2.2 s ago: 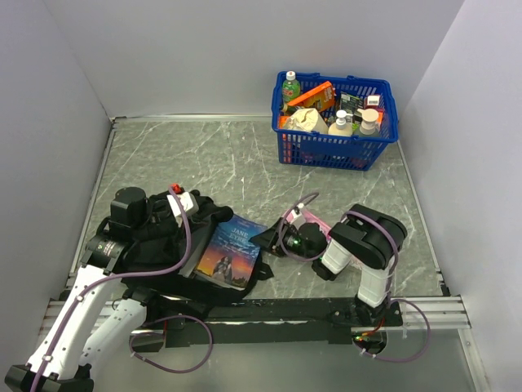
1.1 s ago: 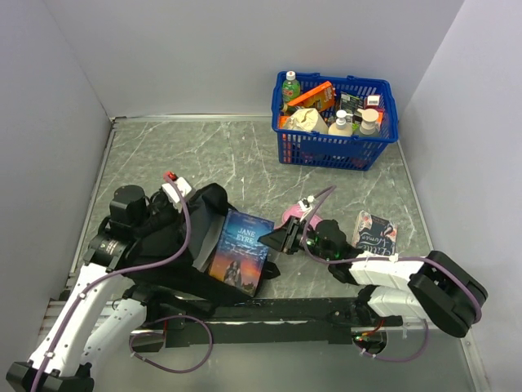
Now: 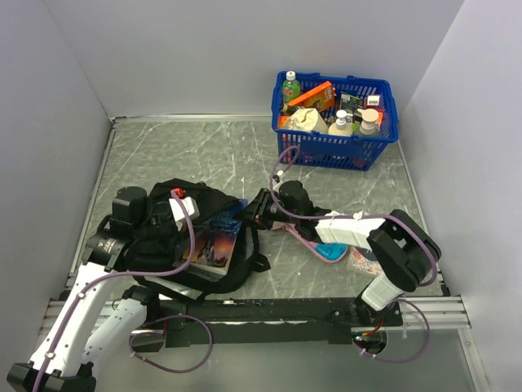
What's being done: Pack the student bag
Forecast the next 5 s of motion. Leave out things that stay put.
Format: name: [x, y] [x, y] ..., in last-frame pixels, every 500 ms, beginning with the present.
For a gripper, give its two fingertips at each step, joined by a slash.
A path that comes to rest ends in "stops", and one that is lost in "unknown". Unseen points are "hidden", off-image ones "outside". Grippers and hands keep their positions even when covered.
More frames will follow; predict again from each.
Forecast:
blue Jane Eyre book: [216, 236] [210, 233] [200, 231] [199, 237] [200, 240] [201, 239] [200, 238] [200, 238] [199, 238] hidden [189, 233]
robot's left gripper: [208, 226]/[208, 226] [209, 226]/[209, 226] [209, 224]/[209, 224] [209, 224]/[209, 224] [209, 224]/[209, 224] [209, 224]/[209, 224] [208, 221]/[208, 221] stops
robot's right gripper: [234, 217]/[238, 220] [224, 212]/[228, 215] [208, 216]/[213, 219] [210, 233]/[218, 235] [212, 244]/[222, 244] [225, 255]/[225, 255] [199, 251]/[199, 251] [206, 256]/[206, 256] [201, 257]/[201, 257] [188, 252]/[190, 250] [210, 230]/[232, 220]

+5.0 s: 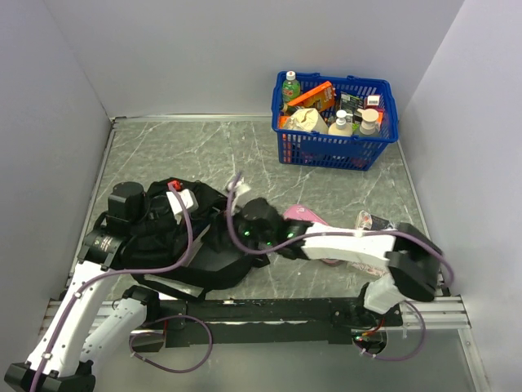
floral Little Women book: [373, 244] [373, 244] [373, 244] [373, 244] [373, 244] [371, 244] [354, 223] [322, 192] [271, 216] [237, 248] [237, 249]
pink pencil case: [314, 234] [314, 234] [314, 234] [314, 234] [314, 234] [314, 234] [296, 223] [267, 207] stops
robot's right gripper: [202, 238]/[223, 226] [333, 182]/[356, 197] [349, 217]/[373, 229] [347, 226]/[367, 235] [354, 234]/[366, 239] [358, 234]/[358, 234] [345, 206]/[345, 206] [332, 176]/[332, 176] [293, 202]/[293, 202] [252, 227]/[252, 227] [247, 234]/[247, 234]

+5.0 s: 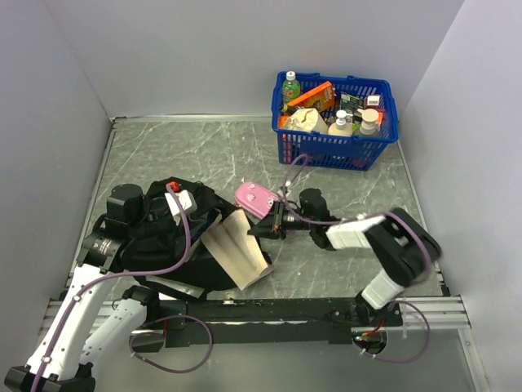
floral Little Women book: [237, 249] [237, 254] [237, 256] [237, 256] [236, 256] [240, 248] [237, 246] [231, 246] [223, 242] [206, 234] [189, 232]
robot's right gripper: [248, 232]/[248, 232] [227, 232]/[243, 232] [267, 257]/[286, 266] [258, 263]/[274, 281] [247, 260]/[259, 277] [259, 244]/[262, 247] [263, 251]/[266, 253] [250, 245]/[253, 246] [246, 238]/[249, 239] [234, 226]/[237, 228] [195, 227]/[203, 230]

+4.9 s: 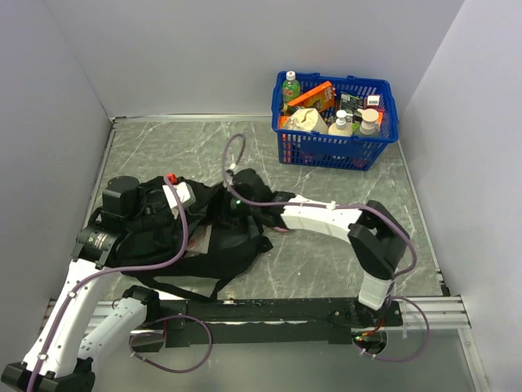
pink pencil case: [267, 207] [267, 207] [267, 207] [267, 207] [267, 207] [267, 207] [266, 208] [266, 214] [267, 216] [264, 219] [259, 233]
robot's left gripper: [206, 214]/[206, 214] [206, 215]/[206, 215] [206, 215]/[206, 215] [206, 215]/[206, 215] [206, 219]/[206, 219] [207, 226]/[207, 226] stops
robot's right gripper: [197, 223]/[203, 226] [212, 235]/[227, 238] [220, 238]/[220, 238] [209, 224]/[209, 224] [211, 210]/[218, 213] [274, 176]/[289, 182] [274, 197]/[289, 202] [267, 226]/[280, 230] [275, 206]/[290, 211] [264, 206]/[277, 210] [261, 220]/[267, 225]

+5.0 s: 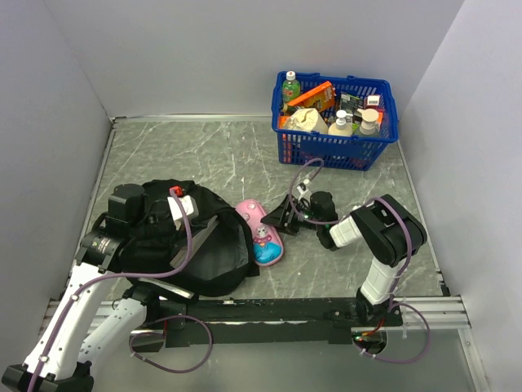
pink pencil case: [259, 233] [258, 233] [261, 230] [266, 229] [251, 236] [234, 234] [228, 222] [233, 222] [237, 223] [234, 224] [220, 228]
robot's right gripper: [261, 219]/[268, 225] [257, 225]/[265, 228] [256, 234]/[261, 235] [267, 222]/[272, 221] [255, 254]/[260, 255] [230, 233]/[236, 236] [219, 218]/[227, 220] [216, 241]/[229, 241] [239, 235]/[255, 236] [244, 230]/[256, 231] [228, 239]/[235, 240]

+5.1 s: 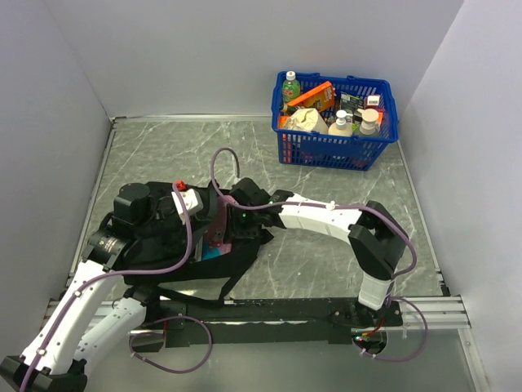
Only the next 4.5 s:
robot's left gripper: [214, 220]/[214, 220] [214, 220]/[214, 220] [213, 220]/[213, 220] [213, 222]/[213, 222] [210, 213]/[216, 236] [196, 226]/[201, 243] [195, 232]/[199, 251] [196, 230]/[200, 250] stops
robot's right gripper: [225, 242]/[231, 242] [247, 213]/[257, 216] [241, 211]/[241, 211] [225, 219]/[229, 220] [257, 211]/[269, 212] [246, 231]/[256, 227] [240, 232]/[253, 230] [229, 228]/[240, 228] [242, 229]/[255, 229] [235, 224]/[239, 225]

